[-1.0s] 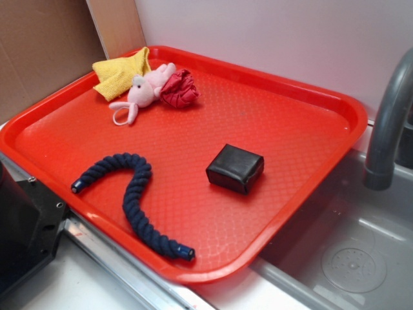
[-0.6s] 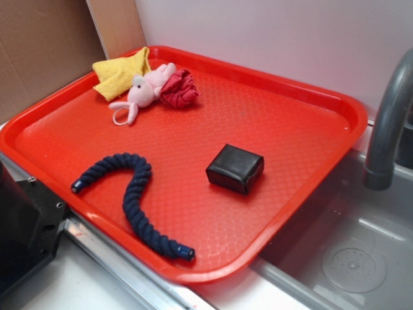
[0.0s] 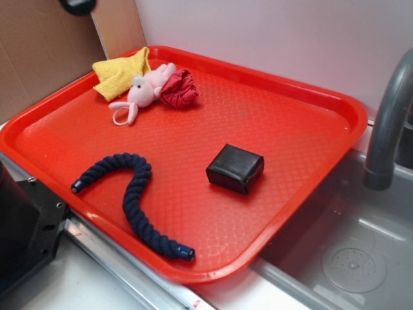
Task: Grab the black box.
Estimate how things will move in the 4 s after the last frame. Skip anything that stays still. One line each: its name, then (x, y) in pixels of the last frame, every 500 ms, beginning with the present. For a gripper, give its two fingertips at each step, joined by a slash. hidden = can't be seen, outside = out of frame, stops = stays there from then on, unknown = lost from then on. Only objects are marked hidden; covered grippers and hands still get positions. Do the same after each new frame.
black box: (235, 169) (235, 169) (235, 169) (235, 169) (236, 169) (238, 169) (239, 169) (181, 86) (123, 2)
robot's right gripper: outside/(103, 8) (181, 21)/(147, 53) (226, 67)/(187, 98) (248, 104)/(222, 144) (258, 134)/(236, 175) (263, 163)/(235, 202) (266, 167)/(242, 204) (223, 103)/(219, 141) (120, 2)/(145, 23)

